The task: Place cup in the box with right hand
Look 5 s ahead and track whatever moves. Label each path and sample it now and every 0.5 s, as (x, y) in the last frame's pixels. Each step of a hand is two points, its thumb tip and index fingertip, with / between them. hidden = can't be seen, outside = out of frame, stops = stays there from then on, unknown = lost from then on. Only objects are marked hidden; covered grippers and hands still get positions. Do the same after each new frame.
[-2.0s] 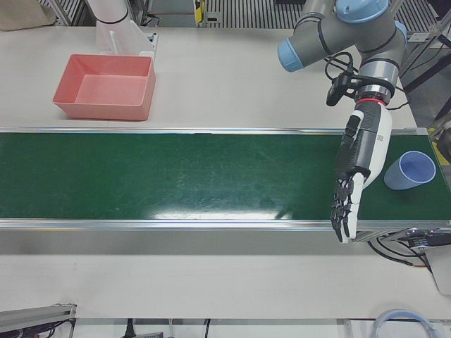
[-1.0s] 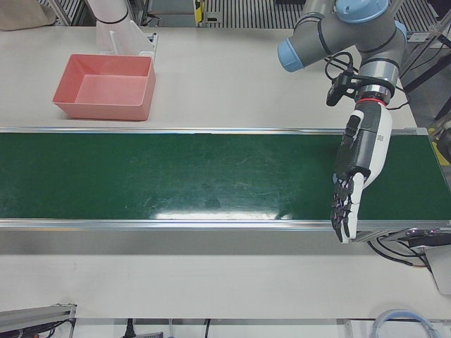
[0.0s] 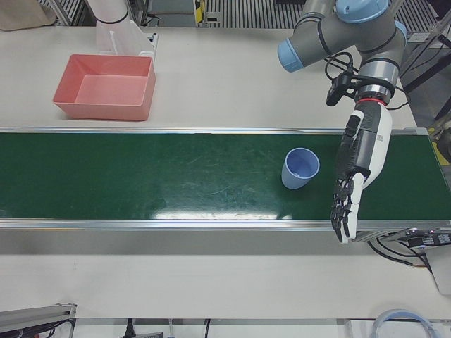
blue plastic cup: (300, 168) (272, 168) (243, 167) (213, 167) (184, 167) (156, 167) (128, 167) (99, 167) (72, 166) (45, 166) (21, 166)

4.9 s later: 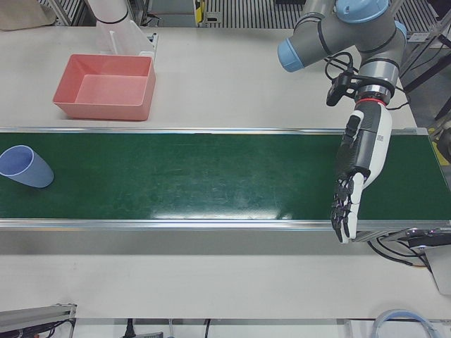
blue plastic cup: (25, 166) (11, 166) (0, 166) hidden hidden hidden hidden hidden hidden hidden (51, 58)

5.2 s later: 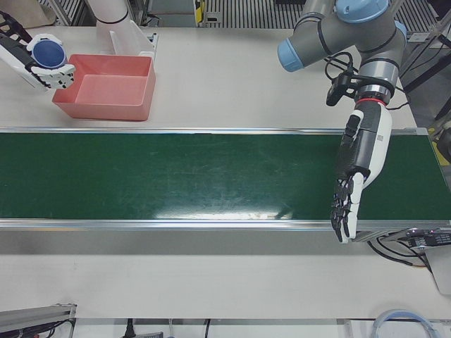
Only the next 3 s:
blue plastic cup: (51, 58) (66, 55) (88, 65) (113, 78) (133, 87) (134, 84) (136, 82)
left robot hand: (61, 43)/(73, 68) (74, 40)/(89, 69) (68, 30)/(91, 69) (57, 17)/(88, 69) (49, 8)/(87, 68) outside outside

